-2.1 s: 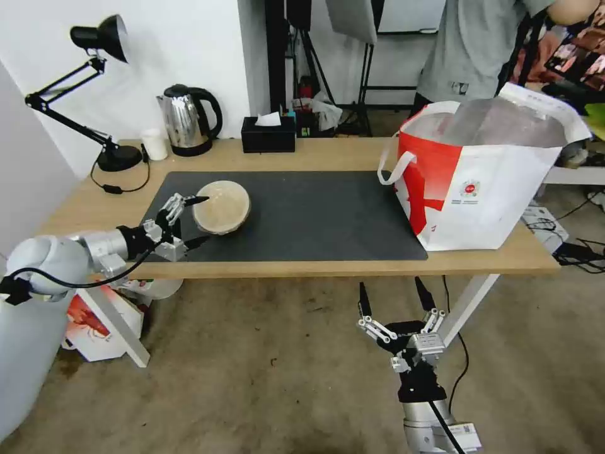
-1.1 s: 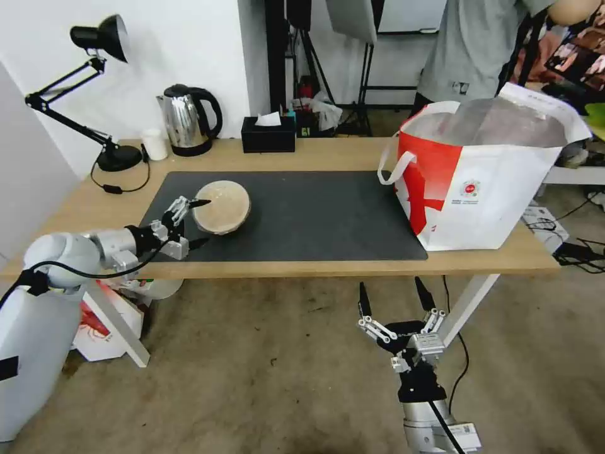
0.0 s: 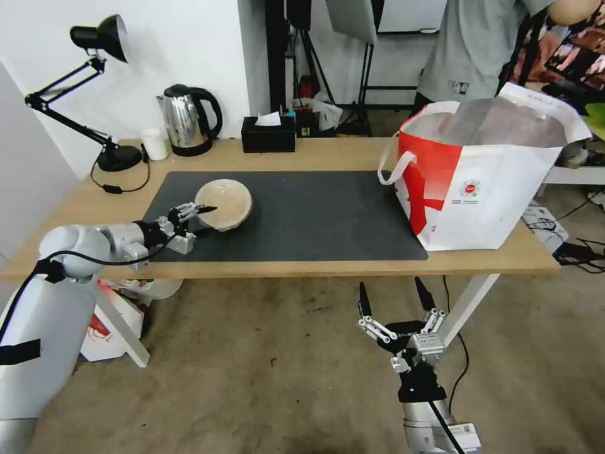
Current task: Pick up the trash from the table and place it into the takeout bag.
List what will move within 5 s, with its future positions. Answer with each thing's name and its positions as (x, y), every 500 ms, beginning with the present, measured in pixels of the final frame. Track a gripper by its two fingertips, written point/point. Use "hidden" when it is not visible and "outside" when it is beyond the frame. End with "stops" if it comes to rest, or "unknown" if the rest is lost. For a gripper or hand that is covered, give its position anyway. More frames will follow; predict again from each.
beige round takeout bowl: (224, 205) (225, 194) (226, 183) (228, 171) (248, 148) (283, 127) (326, 108) (361, 89) (386, 70) (394, 64) (401, 77)
robot's left gripper: (213, 208)/(212, 227) (210, 220)/(210, 220) (216, 213)/(216, 213) (220, 198)/(220, 199) (230, 171)/(230, 171) (253, 163)/(253, 164) (303, 139)/(303, 139) (333, 133)/(333, 133) (363, 110)/(363, 111) (376, 106)/(376, 106) (378, 114)/(378, 115)

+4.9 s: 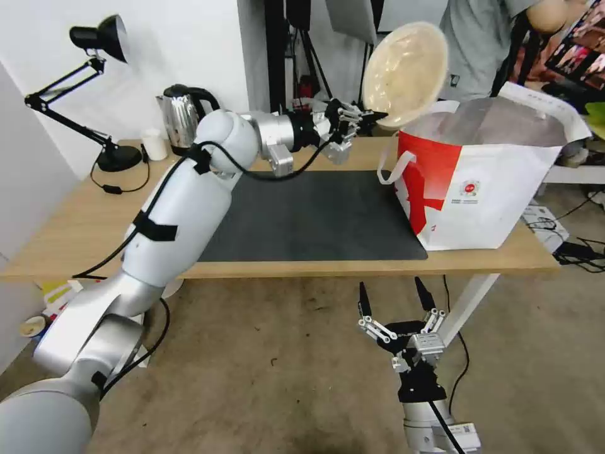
beige round takeout bowl: (406, 76) (389, 80) (414, 77) (439, 80) (461, 104) (472, 107) hidden hidden hidden hidden hidden
robot's left gripper: (382, 114)/(382, 115) (373, 114)/(373, 114) (391, 109)/(391, 109) (419, 114)/(419, 115) (440, 138)/(440, 138) (450, 138)/(447, 144) (438, 121)/(424, 152) (423, 82)/(406, 133) (354, 61)/(356, 117) (257, 38)/(279, 97) (151, 41)/(199, 100)

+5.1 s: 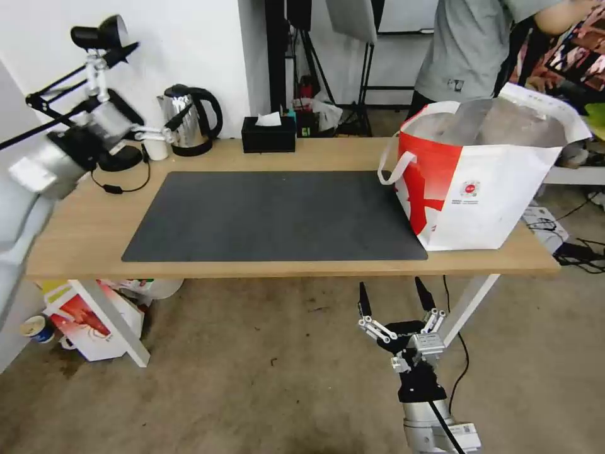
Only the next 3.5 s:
robot's left gripper: (132, 48)/(185, 106) (64, 76)/(135, 123) (38, 139)/(117, 166) (28, 196)/(109, 206) (55, 252)/(129, 253) (113, 277)/(175, 282) (119, 285)/(180, 290) (108, 286)/(172, 291)

